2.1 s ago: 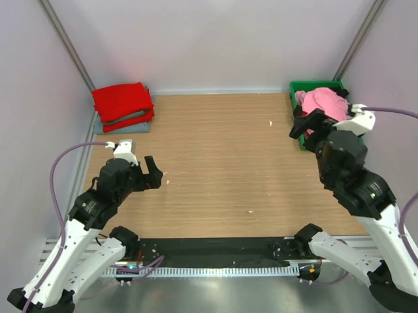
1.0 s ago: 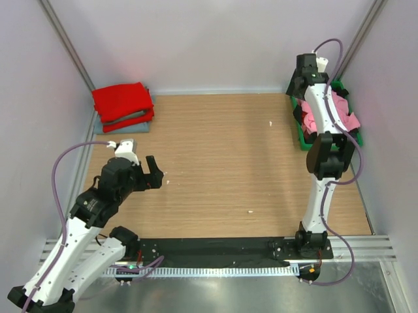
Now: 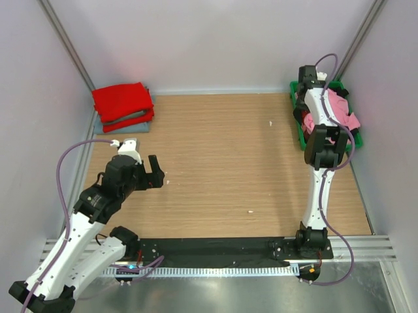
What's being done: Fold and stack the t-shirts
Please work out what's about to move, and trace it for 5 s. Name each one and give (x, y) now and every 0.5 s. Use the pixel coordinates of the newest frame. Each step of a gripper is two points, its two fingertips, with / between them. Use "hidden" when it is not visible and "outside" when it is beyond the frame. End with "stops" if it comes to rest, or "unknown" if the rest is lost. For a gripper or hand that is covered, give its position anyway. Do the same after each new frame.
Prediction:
pink t-shirt: (327, 112) (325, 112) (305, 120) (261, 139) (260, 140) (260, 140) (261, 139) (257, 137) (233, 148) (230, 151) (230, 152)
robot's left gripper: (140, 175)/(163, 173) (140, 175)/(163, 173) (136, 174)/(160, 172) (137, 174)/(160, 171) (180, 177)/(201, 175) (203, 167)/(220, 165) (210, 165)/(210, 165) (177, 151)/(177, 151) (156, 192)/(156, 192) stops
robot's right gripper: (305, 110)/(309, 111) (308, 109)/(308, 109) (259, 92)/(259, 92) (249, 147)/(274, 148) (252, 168)/(277, 169) (256, 172)/(280, 173) (258, 173)/(282, 174) (257, 173)/(282, 175) (251, 175)/(274, 178) (271, 161)/(290, 167) (278, 152)/(295, 157)

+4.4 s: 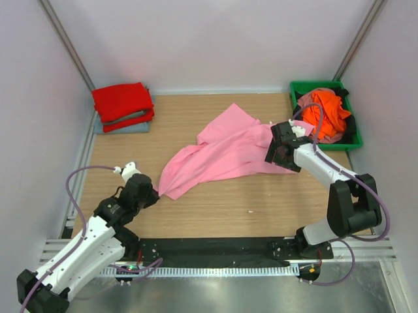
pink t-shirt: (231, 151) (230, 152) (229, 152) (225, 164) (220, 184) (214, 209) (215, 209) (220, 193) (223, 179) stops
robot's left gripper: (156, 193)/(156, 193) (157, 193)/(157, 193) (157, 193)/(157, 193) (155, 184)/(155, 184) (114, 155)/(114, 155) (45, 172)/(45, 172) (117, 82)/(117, 82) (161, 114)/(178, 109) (152, 126)/(174, 122) (134, 179)/(155, 176) (134, 182)/(155, 177)
robot's right gripper: (272, 162)/(291, 169) (277, 152)/(294, 158) (282, 155)/(289, 157) (289, 147)/(290, 147) (317, 127)/(317, 127) (372, 176)/(372, 176) (350, 103)/(350, 103) (271, 118)/(291, 121) (255, 108)/(278, 110) (196, 122)/(210, 118) (182, 131)/(192, 126)

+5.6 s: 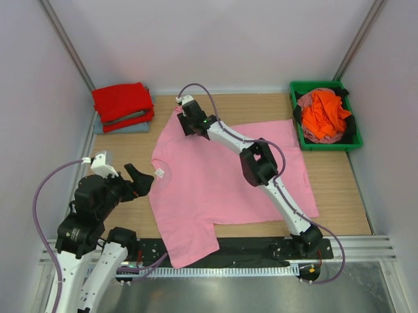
robot's left gripper: (132, 181)/(153, 176) (132, 181)/(152, 175) (133, 181)/(153, 175) (133, 181)/(153, 174) (146, 176)/(165, 166) (181, 191)/(204, 188) (165, 249)/(189, 251) (171, 259)/(192, 258) (182, 260)/(183, 260) (175, 228)/(175, 228) (179, 201)/(179, 201)
robot's right gripper: (185, 130)/(193, 126) (190, 126)/(190, 126) (199, 114)/(199, 114) (212, 103)/(231, 100) (245, 101)/(270, 102) (247, 160)/(270, 162) (254, 172)/(277, 176) (260, 176)/(283, 181) (264, 177)/(288, 184) (264, 193)/(288, 202) (278, 172)/(296, 188)

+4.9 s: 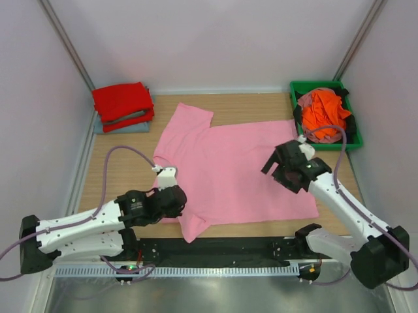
pink t-shirt: (226, 172) (226, 171) (227, 171) (227, 170) (227, 170) (227, 170) (227, 168) (225, 162) (225, 158) stops
robot's left gripper: (179, 205)/(179, 205) (175, 192)/(176, 192) (175, 191)/(176, 191) (174, 191)/(174, 191) (174, 191)/(174, 191) (172, 191)/(172, 191) (171, 193)/(171, 193) (168, 176)/(169, 176) (165, 163)/(166, 163) (166, 156)/(166, 156) (164, 158)/(164, 158)
robot's right gripper: (266, 173)/(286, 186) (298, 191)/(309, 213) (293, 202)/(299, 223) (315, 204)/(317, 222) (311, 204)/(313, 218) (307, 207)/(307, 207) (306, 199)/(306, 200) (303, 178)/(303, 178) (301, 172)/(301, 172) (301, 168)/(301, 169) (298, 172)/(299, 172)

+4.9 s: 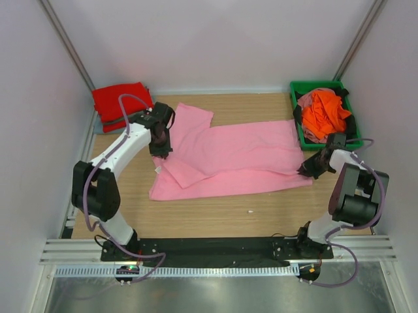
robot's left gripper: (164, 157)/(164, 157) (161, 150)/(169, 149) (144, 162)/(163, 157) (163, 185)/(168, 182) (162, 195)/(163, 195) (162, 194)/(163, 194) (162, 194)/(163, 194) (162, 194)/(163, 194) (162, 195)/(163, 194) (150, 199)/(163, 188) (148, 206)/(161, 195)
robot's right gripper: (299, 172)/(299, 172) (299, 153)/(310, 168) (271, 146)/(286, 155) (201, 169)/(215, 166) (179, 184)/(190, 178) (183, 185)/(193, 180) (186, 178)/(188, 178) (192, 162)/(195, 161) (205, 150)/(221, 144) (248, 148)/(270, 150) (290, 176)/(306, 192)

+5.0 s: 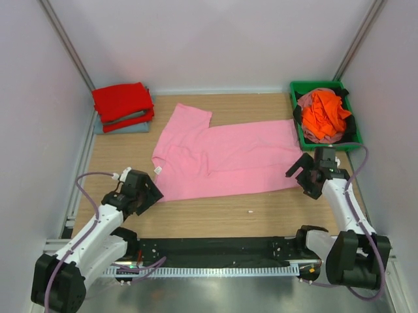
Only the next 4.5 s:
pink t-shirt: (225, 157) (225, 157) (225, 158) (225, 162) (223, 171) (220, 179) stops
robot's left gripper: (148, 206)/(161, 195) (149, 201)/(161, 191) (154, 197)/(154, 196) (151, 194)/(151, 194) (150, 198)/(150, 198) (131, 214)/(144, 200) (144, 150)/(161, 142) (167, 107)/(178, 102) (168, 116)/(178, 112) (171, 121)/(176, 118)
robot's right gripper: (288, 176)/(304, 191) (294, 178)/(302, 191) (300, 186)/(300, 186) (302, 187)/(302, 187) (299, 197)/(299, 197) (292, 192)/(304, 213) (293, 161)/(306, 180) (281, 158)/(296, 172) (278, 160)/(293, 173) (278, 160)/(294, 173)

